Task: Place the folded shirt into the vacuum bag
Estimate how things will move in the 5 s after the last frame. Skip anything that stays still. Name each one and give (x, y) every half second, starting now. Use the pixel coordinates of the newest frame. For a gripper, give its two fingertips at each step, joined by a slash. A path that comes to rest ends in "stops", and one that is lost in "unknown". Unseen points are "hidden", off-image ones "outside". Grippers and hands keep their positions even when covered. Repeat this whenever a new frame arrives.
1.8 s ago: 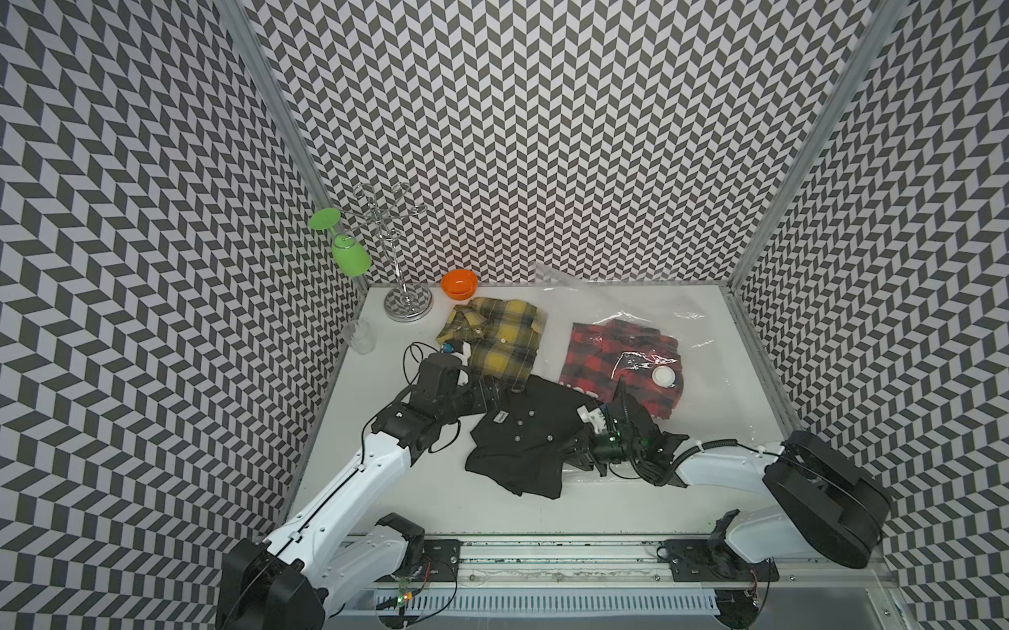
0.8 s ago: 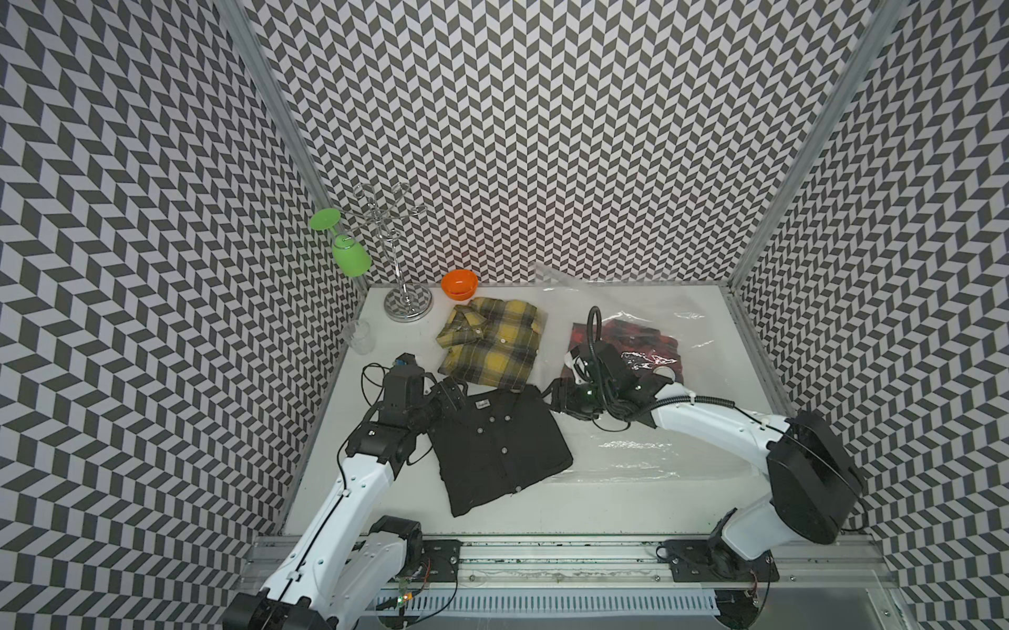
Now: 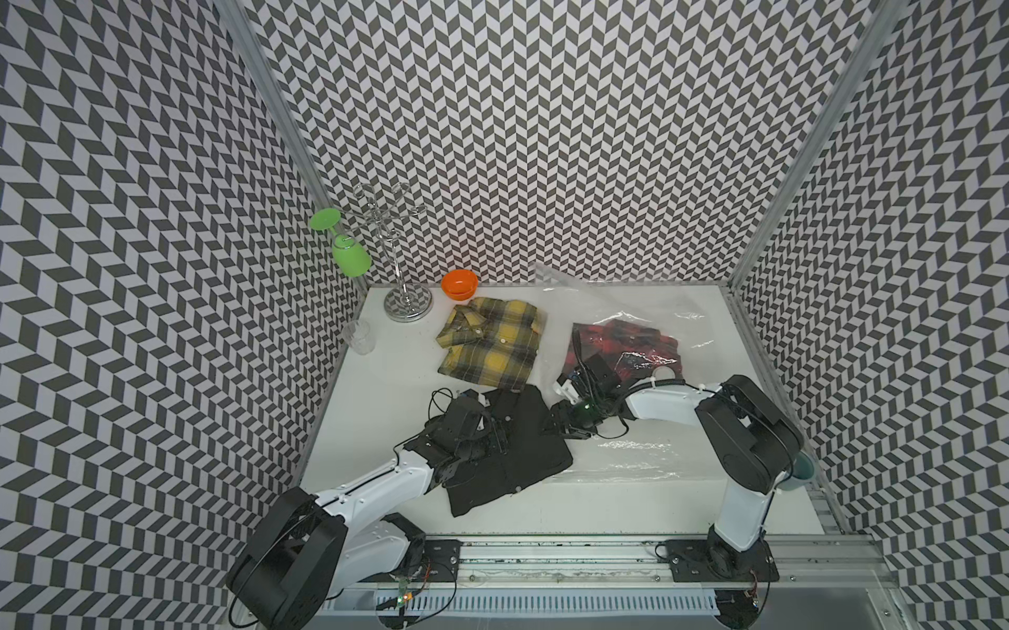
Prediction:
black folded shirt: (501, 447) (500, 447) (548, 430) (552, 431) (544, 434) (536, 435) stops
robot's left gripper: (497, 442)/(514, 436) (509, 445)/(524, 440) (511, 414)/(528, 411) (524, 445)/(540, 442) (520, 435)/(535, 432) (504, 443)/(518, 439) (506, 440)/(519, 435) (487, 448)/(499, 442) (502, 447)/(511, 442) (509, 447)/(516, 444) (498, 439)/(506, 434)
robot's right gripper: (540, 433)/(555, 437) (539, 438)/(541, 439) (586, 417)/(588, 417) (578, 413)/(581, 413) (556, 434)/(559, 434) (550, 430)/(552, 430) (535, 445)/(537, 444) (535, 444)/(537, 443) (520, 459)/(522, 458) (512, 442)/(541, 428) (510, 475)/(539, 458)

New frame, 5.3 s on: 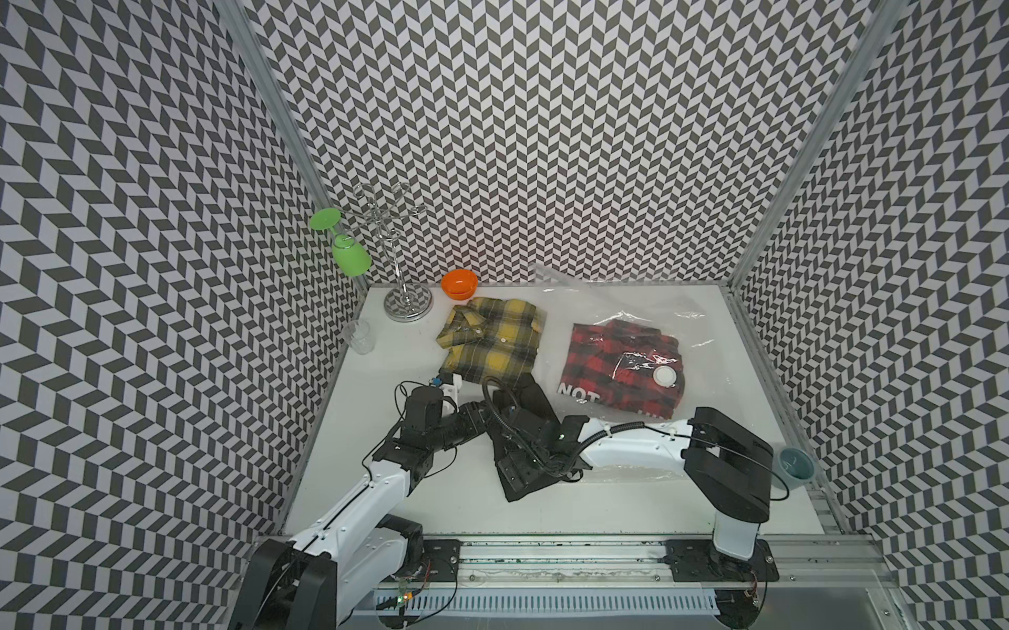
black folded shirt: (528, 436) (527, 418) (549, 384) (627, 328) (656, 327) (659, 332) (661, 334) (663, 335) (663, 346) (644, 366) (625, 393)
robot's left gripper: (488, 416)/(497, 410) (460, 390)/(470, 385) (453, 363)/(467, 360) (578, 421)/(605, 446) (618, 447)/(634, 484) (624, 447)/(636, 484) (621, 440)/(632, 469) (617, 435)/(626, 456) (618, 432)/(618, 433) (605, 362)/(605, 362) (603, 355)/(604, 355)
robot's right gripper: (507, 474)/(539, 450) (528, 453)/(533, 449) (557, 373)/(562, 371) (635, 331)/(641, 331) (663, 335)/(668, 336) (664, 342)/(669, 343) (664, 343)/(669, 345) (664, 343)/(669, 344) (669, 352)/(674, 354) (647, 370)/(652, 370) (618, 443)/(623, 443)

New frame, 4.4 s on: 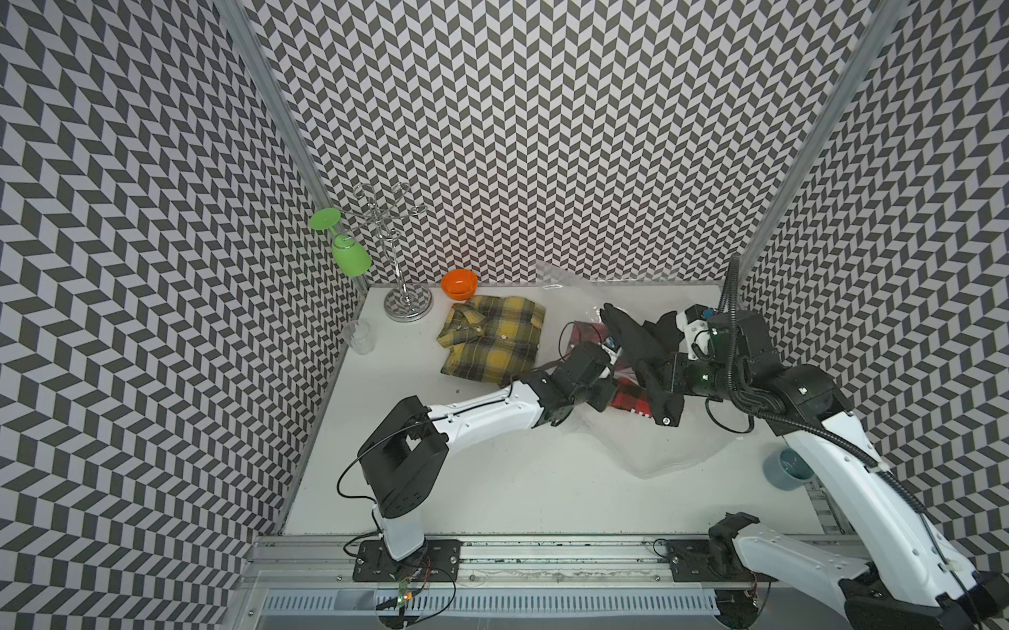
black folded shirt: (648, 361) (629, 387) (610, 414) (612, 443) (638, 437) (650, 429) (644, 421) (638, 414) (629, 400) (615, 394) (623, 400)
robot's left gripper: (608, 378)/(609, 378) (604, 358)/(605, 358) (605, 343)/(605, 343) (605, 343)/(605, 343) (601, 338)/(601, 339) (604, 344)/(604, 344) (623, 367)/(623, 367) (625, 367)/(626, 367) (628, 358)/(629, 358) (624, 363)/(624, 363) (623, 371)/(624, 371)
robot's right gripper: (654, 368)/(659, 368) (617, 436)/(622, 436) (603, 430)/(607, 428) (623, 441)/(628, 440) (639, 440)/(645, 440) (671, 429)/(677, 429) (686, 401)/(693, 402) (666, 404)/(672, 404) (633, 408)/(638, 408) (604, 395)/(621, 396) (631, 378)/(668, 386)

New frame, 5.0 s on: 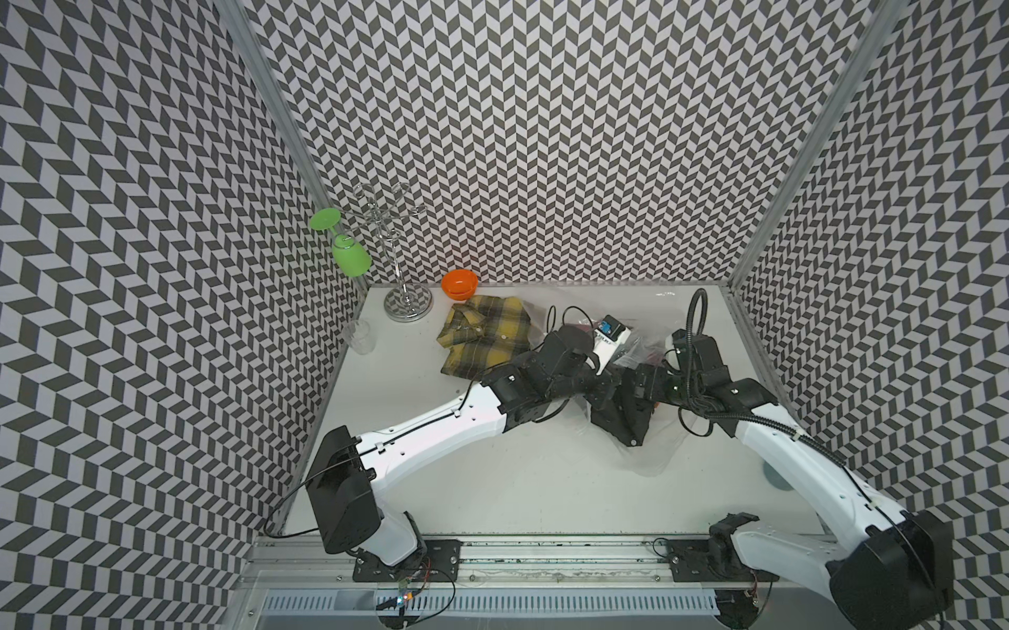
black folded shirt: (623, 400) (627, 405) (631, 410) (633, 414) (632, 414) (631, 414) (633, 410) (636, 403) (638, 386) (637, 380) (634, 379)
robot's left gripper: (623, 371)/(624, 371) (629, 390)/(629, 390) (632, 411)/(633, 411) (637, 410)/(637, 410) (638, 412)/(638, 412) (638, 410)/(638, 411) (639, 412)/(639, 412) (640, 415)/(641, 416) (641, 416)/(642, 416) (647, 414)/(648, 415) (656, 414)/(656, 415)
robot's right gripper: (631, 378)/(668, 386) (621, 415)/(657, 425) (638, 424)/(673, 444) (630, 406)/(655, 422) (628, 426)/(656, 445) (628, 443)/(653, 455) (607, 435)/(627, 458) (625, 432)/(627, 440) (647, 387)/(647, 388) (634, 412)/(638, 425) (609, 419)/(616, 436)

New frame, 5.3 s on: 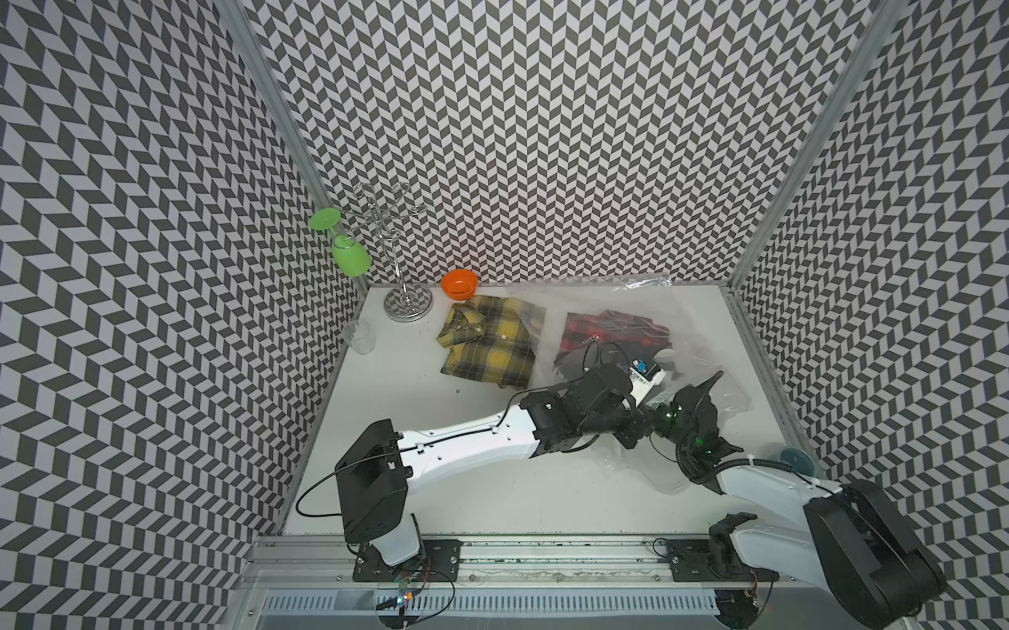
black folded shirt: (632, 378) (625, 379) (620, 379) (624, 375) (629, 372) (631, 372) (631, 376) (629, 374) (626, 371) (623, 369) (618, 361)
robot's left gripper: (655, 415)/(656, 415) (659, 414)/(659, 414) (660, 417)/(661, 417) (668, 418)/(669, 419) (660, 415)/(661, 415) (655, 411)/(656, 411) (662, 426)/(662, 427) (662, 427)/(662, 427) (662, 426)/(662, 427) (665, 426)/(666, 427) (676, 432)/(676, 432)
robot's right gripper: (618, 388)/(619, 392) (610, 375)/(611, 377) (605, 384)/(606, 386) (644, 347)/(644, 349) (598, 364)/(606, 375) (615, 396)/(624, 413) (661, 402)/(667, 424) (659, 362)/(660, 364) (655, 366)/(658, 371) (649, 382)/(655, 398) (632, 399)/(635, 410)

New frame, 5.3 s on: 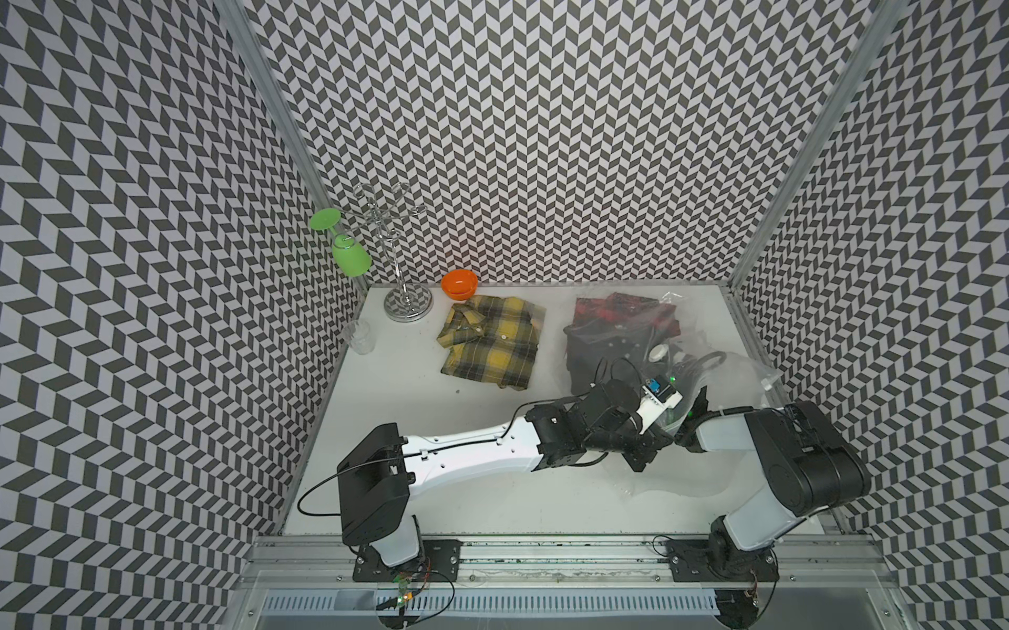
robot's left gripper: (673, 442)/(673, 443) (652, 415)/(652, 415) (657, 426)/(657, 426) (649, 420)/(650, 420) (636, 397)/(636, 397) (620, 360)/(621, 361) (621, 362)/(621, 362) (592, 414)/(599, 418) (556, 376)/(580, 388) (468, 368)/(493, 365) (451, 368)/(474, 361)
robot's right gripper: (632, 360)/(634, 368) (634, 370)/(639, 387) (626, 381)/(630, 394) (625, 350)/(629, 363) (626, 364)/(633, 380) (624, 378)/(633, 392) (639, 371)/(651, 382) (642, 307)/(659, 315) (584, 297)/(602, 302) (524, 355)/(541, 360) (515, 371)/(528, 380)

